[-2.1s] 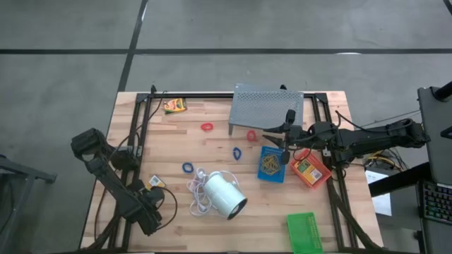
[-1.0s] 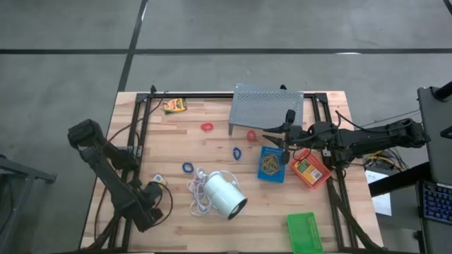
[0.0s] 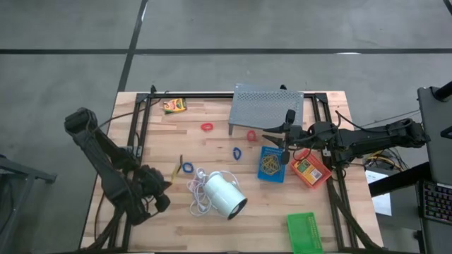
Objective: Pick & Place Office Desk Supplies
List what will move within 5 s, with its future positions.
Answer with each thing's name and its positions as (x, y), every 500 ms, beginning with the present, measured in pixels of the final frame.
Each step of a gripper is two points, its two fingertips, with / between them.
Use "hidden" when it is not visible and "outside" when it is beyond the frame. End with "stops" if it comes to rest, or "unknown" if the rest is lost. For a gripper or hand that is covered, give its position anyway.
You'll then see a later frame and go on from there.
flat yellow crayon box: (177, 168) (193, 161) (209, 154) (222, 150) (228, 148) (228, 149) (227, 151) stops
robot's left gripper: (172, 184)/(172, 184) (183, 171)/(183, 171) (195, 161)/(195, 161) (212, 160)/(212, 160) (217, 157)/(217, 157) (216, 159)/(216, 160) (214, 158)/(214, 158) stops
robot's right gripper: (262, 135)/(262, 131) (262, 134)/(262, 131) (262, 135)/(262, 131) (262, 134)/(262, 131) (262, 135)/(262, 131) (262, 135)/(262, 131) (262, 135)/(262, 131) (262, 134)/(262, 131) (261, 134)/(262, 131) (247, 143)/(247, 140) (237, 142)/(238, 139)

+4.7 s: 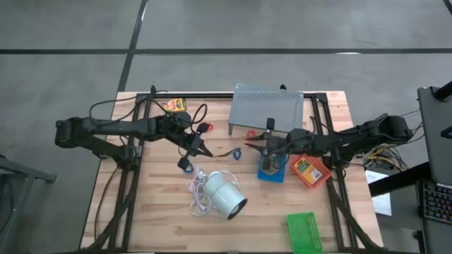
robot's right gripper: (244, 143)/(244, 140) (233, 140)/(233, 137) (239, 135)/(240, 131) (240, 134)/(241, 131) (239, 137)/(240, 130) (241, 155)/(240, 145) (237, 157)/(236, 147) (230, 154)/(229, 146) (230, 152)/(230, 150) stops

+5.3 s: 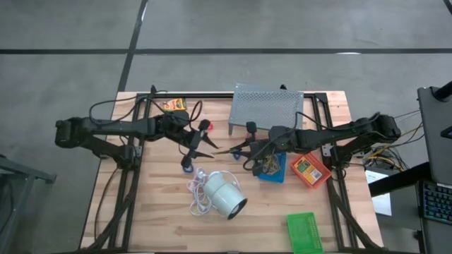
flat yellow crayon box: (225, 152) (234, 142) (251, 135) (272, 142) (298, 159) (313, 171) (320, 174) (316, 175) (314, 175) stops
robot's left gripper: (218, 149)/(214, 158) (220, 134)/(218, 145) (219, 130)/(218, 141) stops
robot's right gripper: (230, 151)/(230, 149) (234, 145)/(234, 143) (253, 136)/(253, 135) (276, 137)/(277, 136) (296, 149)/(297, 148) (312, 164)/(313, 163) (317, 164)/(318, 164) (311, 165)/(312, 164) (309, 166)/(314, 163) stops

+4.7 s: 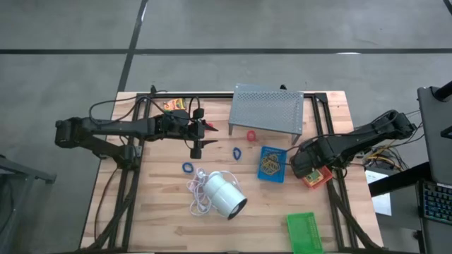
robot's left gripper: (218, 131)/(218, 141) (218, 131)/(217, 141) (215, 134)/(214, 143) (191, 120)/(194, 128) (181, 114)/(186, 120) (171, 104)/(177, 109) (175, 102)/(181, 108) (180, 103)/(184, 109) (176, 103)/(181, 108) (174, 104)/(181, 105) (171, 107)/(178, 107)
robot's right gripper: (308, 168)/(316, 165) (299, 162)/(305, 158) (268, 143)/(272, 138) (264, 137)/(267, 131) (266, 132)/(269, 127) stops

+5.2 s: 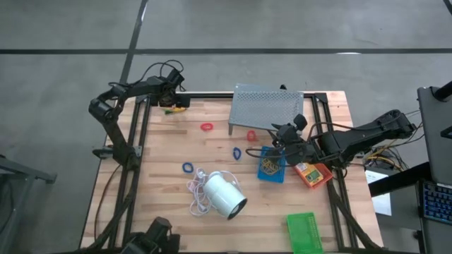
yellow and green crayon box: (175, 106) (176, 107) (176, 109) (180, 119) (187, 132) (192, 139) (197, 146) (198, 150) stops
robot's left gripper: (171, 106)/(178, 107) (172, 109)/(179, 109) (173, 112)/(179, 112) (173, 123)/(179, 125) (183, 133)/(189, 136) (187, 142)/(193, 145) (194, 152)/(199, 155) (193, 146)/(199, 149) (187, 147)/(192, 149) stops
robot's right gripper: (267, 129)/(271, 125) (267, 129)/(271, 125) (267, 129)/(271, 125) (266, 132)/(269, 128) (248, 142)/(250, 138) (242, 137)/(243, 134) (239, 137)/(241, 134) (239, 136)/(240, 134) (226, 143)/(226, 141) (226, 139)/(226, 139) (214, 141)/(214, 141)

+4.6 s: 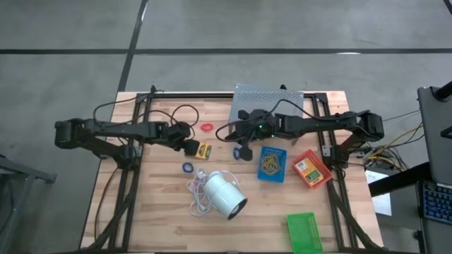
robot's right gripper: (225, 139)/(225, 139) (214, 141)/(214, 141) (210, 137)/(210, 137) (209, 141)/(209, 141) (206, 146)/(206, 146) (205, 147)/(205, 147) (204, 150)/(204, 149) stops

